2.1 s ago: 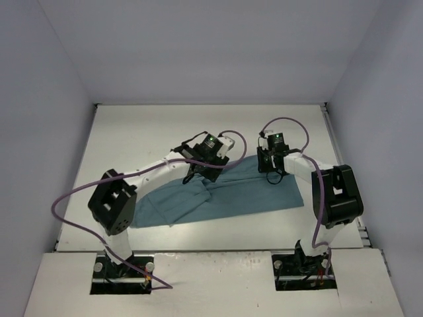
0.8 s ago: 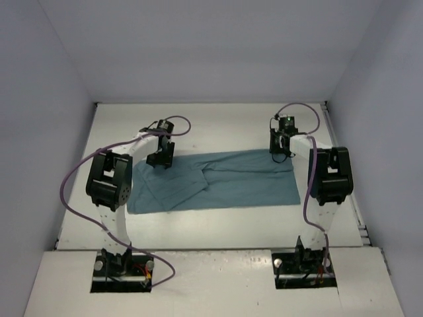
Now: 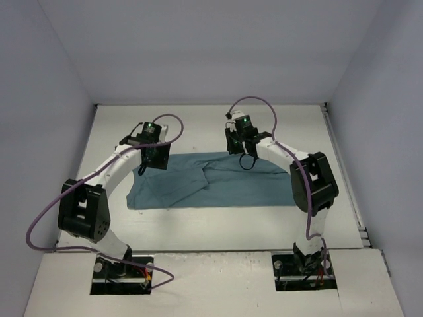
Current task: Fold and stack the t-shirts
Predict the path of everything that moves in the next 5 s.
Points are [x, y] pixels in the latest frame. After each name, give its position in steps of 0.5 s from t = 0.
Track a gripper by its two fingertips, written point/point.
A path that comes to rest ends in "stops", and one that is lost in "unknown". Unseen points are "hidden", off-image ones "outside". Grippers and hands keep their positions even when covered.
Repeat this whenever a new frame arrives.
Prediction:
robot's left gripper: [150, 165]/[163, 167] [146, 175]/[159, 178] [146, 177]/[159, 179] [147, 177]/[160, 179] [146, 184]/[162, 183] [144, 197]/[158, 194] [152, 195]/[160, 193] [154, 193]/[159, 192] [155, 190]/[159, 189] [155, 187]/[159, 187] [155, 185]/[159, 185]
robot's right gripper: [228, 148]/[232, 148] [222, 159]/[226, 158] [223, 167]/[227, 167] [218, 175]/[222, 173] [214, 167]/[219, 165] [208, 166]/[212, 164] [208, 167]/[212, 165] [207, 164]/[210, 161] [204, 162]/[207, 159] [205, 169]/[208, 167] [206, 174]/[209, 172]

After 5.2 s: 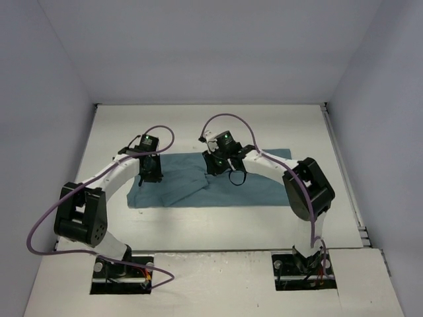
robot's left gripper: [156, 181]/[159, 180] [167, 159]/[173, 159] [168, 163]/[173, 163] [165, 163]/[170, 164] [164, 164]/[169, 164] [163, 163]/[168, 163] [160, 159]/[166, 159] [159, 158]/[165, 158] [158, 158]/[163, 158] [153, 165]/[158, 165] [148, 165]/[153, 164]
robot's right gripper: [208, 171]/[211, 169] [233, 162]/[237, 161] [240, 173]/[243, 172] [240, 165]/[243, 164] [237, 163]/[240, 163] [244, 173]/[247, 173] [272, 157]/[275, 157] [278, 165]/[280, 165] [286, 172]/[289, 173] [281, 155]/[284, 156] [281, 163]/[284, 164]

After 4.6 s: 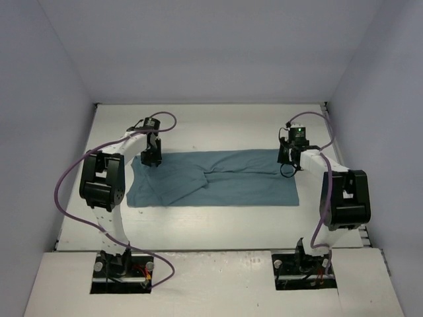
blue-gray t-shirt: [213, 179] [210, 177] [207, 172] [209, 175] [210, 176] [208, 178] [202, 180] [198, 182] [193, 185] [193, 185] [198, 182]
robot's left gripper: [151, 166]/[156, 165] [147, 164]/[153, 163] [152, 142]/[158, 142] [164, 125]/[175, 127] [150, 129]/[165, 127] [156, 139]/[170, 138] [165, 128]/[178, 133] [158, 107]/[175, 112] [130, 132]/[150, 133] [156, 132]/[171, 133] [178, 132]/[191, 134]
robot's right gripper: [279, 160]/[282, 160] [283, 163]/[286, 164] [279, 173]/[282, 175] [250, 194]/[254, 195] [239, 171]/[247, 168] [239, 185]/[247, 182] [209, 217]/[217, 214] [203, 179]/[212, 176] [204, 142]/[211, 137] [196, 141]/[202, 135] [206, 135]/[212, 132]

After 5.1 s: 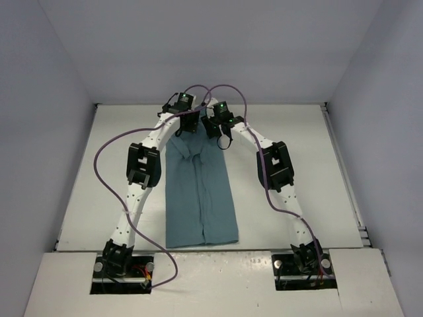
blue-gray t-shirt: [200, 181] [205, 176] [205, 179] [206, 176] [206, 176] [206, 169] [204, 159] stops
robot's left gripper: [181, 131]/[194, 133] [171, 123]/[189, 124] [151, 195]/[170, 192] [161, 224]/[173, 222] [181, 197]/[192, 197] [184, 192]/[194, 192] [178, 173]/[194, 174] [163, 195]/[181, 193] [163, 215]/[179, 211] [171, 212]/[181, 209] [177, 212]/[179, 211]
robot's right gripper: [208, 135]/[215, 131] [226, 124]/[243, 120] [245, 181]/[261, 182] [229, 218]/[242, 217] [220, 198]/[228, 196] [218, 186]/[227, 185] [222, 172]/[232, 171] [240, 188]/[252, 189] [236, 208]/[250, 211] [224, 209]/[236, 212] [230, 214]/[232, 214]

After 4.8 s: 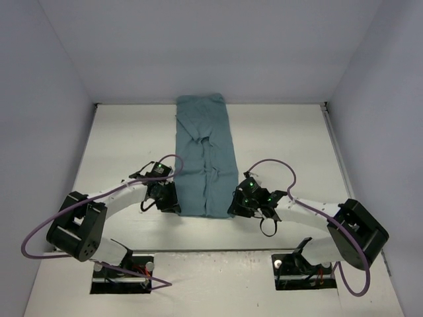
blue-gray t-shirt: [206, 159] [204, 165] [203, 160] [201, 155] [201, 152] stops
robot's left gripper: [177, 211]/[180, 210] [175, 217]/[177, 216] [174, 228]/[176, 228] [171, 181]/[173, 180] [173, 167]/[175, 167] [174, 159]/[176, 159] [169, 155]/[181, 152] [157, 138]/[171, 136] [172, 190]/[179, 188] [175, 189]/[181, 187] [175, 189]/[181, 187]
robot's right gripper: [228, 212]/[233, 213] [234, 221]/[235, 222] [232, 220]/[234, 220] [230, 173]/[232, 173] [226, 164]/[228, 164] [226, 156]/[228, 156] [224, 146]/[230, 146] [227, 130]/[233, 128] [202, 164]/[203, 162] [201, 172]/[203, 170] [210, 135]/[213, 132]

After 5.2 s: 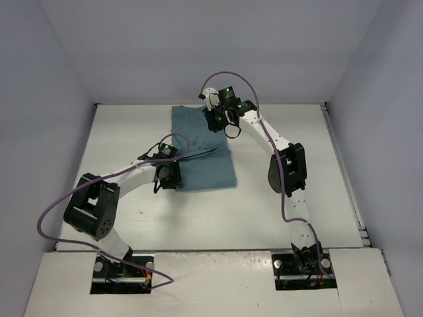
blue-gray t-shirt: [201, 149] [201, 149] [201, 149] [201, 149] [201, 149] [201, 149] [201, 149] [201, 149] [201, 151] [199, 155] [197, 160]
robot's left gripper: [175, 187]/[181, 186] [174, 182]/[180, 181] [173, 188]/[179, 187] [168, 188]/[180, 186] [161, 189]/[177, 185] [167, 191]/[181, 187] [171, 189]/[180, 186] [176, 188]/[179, 187] [175, 194]/[177, 193] [170, 229]/[172, 229] [169, 200]/[171, 199]
robot's right gripper: [209, 130]/[212, 128] [190, 165]/[192, 162] [188, 163]/[191, 160] [206, 129]/[213, 126] [232, 157]/[246, 158] [229, 177]/[242, 180] [227, 178]/[236, 181] [228, 183]/[233, 185] [232, 190]/[233, 190] [232, 218]/[233, 218] [222, 192]/[224, 192]

